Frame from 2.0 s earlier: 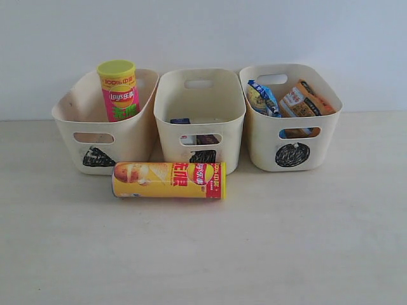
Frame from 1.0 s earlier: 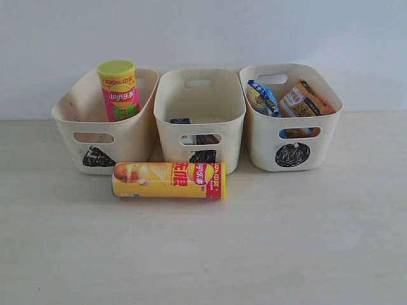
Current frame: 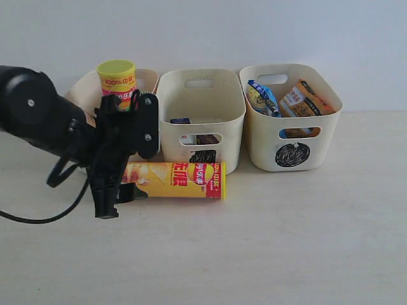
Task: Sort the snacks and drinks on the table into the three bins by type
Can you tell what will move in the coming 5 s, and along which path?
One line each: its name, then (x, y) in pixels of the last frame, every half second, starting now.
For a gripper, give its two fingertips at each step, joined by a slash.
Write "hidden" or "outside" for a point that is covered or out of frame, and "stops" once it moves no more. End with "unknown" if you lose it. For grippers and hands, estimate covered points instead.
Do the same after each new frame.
yellow Lay's chip can: (169, 180) (169, 180) (166, 172) (153, 130) (139, 88) (46, 42) (62, 46) (76, 68) (98, 116) (107, 135) (107, 135)
robot's left gripper: (145, 147)/(144, 194) (161, 159)/(157, 201) (170, 165)/(166, 203) (166, 165)/(164, 199) (126, 80)/(150, 109) (34, 36)/(70, 31) (50, 49)/(83, 45) (64, 65)/(95, 62) (69, 59)/(95, 56) (42, 6)/(45, 5) outside

